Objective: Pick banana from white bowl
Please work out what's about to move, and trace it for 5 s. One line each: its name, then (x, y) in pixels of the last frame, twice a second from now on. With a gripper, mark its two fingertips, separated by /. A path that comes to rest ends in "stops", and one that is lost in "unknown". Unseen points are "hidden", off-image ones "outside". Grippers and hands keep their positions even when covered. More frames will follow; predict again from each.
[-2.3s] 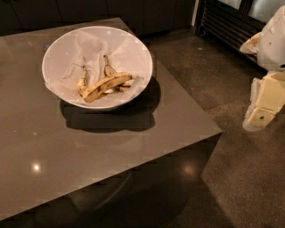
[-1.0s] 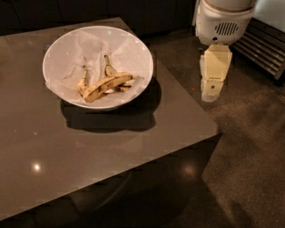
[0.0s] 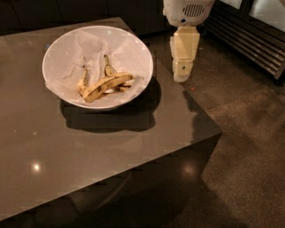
robot gripper: (180, 79)/(167, 18) (176, 78)/(164, 16) (168, 74)/(155, 13) (157, 68)/(143, 8) (148, 68)/(130, 8) (144, 69)/(121, 13) (141, 68)/(117, 19) (136, 66)/(117, 26) (131, 68)/(114, 33) (125, 74)/(112, 41) (121, 79)/(111, 49)

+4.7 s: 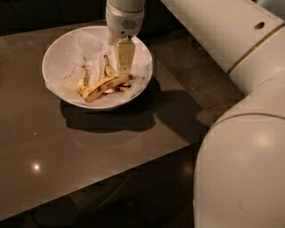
robot gripper: (123, 76)/(112, 44) (120, 81)/(111, 51) (119, 85)/(112, 58) (120, 89)/(115, 63) (121, 92)/(117, 69) (119, 88)/(117, 75) (119, 88)/(118, 76) (122, 85)/(120, 72) (123, 84)/(120, 70) (124, 83)/(121, 68) (127, 91)/(123, 73)

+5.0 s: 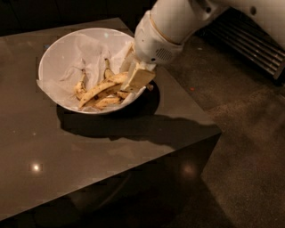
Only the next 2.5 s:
spotted yellow banana: (111, 86) (111, 83) (110, 87) (110, 90) (113, 96) (114, 103)
robot gripper: (127, 91)/(123, 73) (127, 86)/(123, 68) (123, 90)/(120, 69) (125, 92)/(121, 71) (128, 101)/(126, 79) (130, 110)/(129, 86)

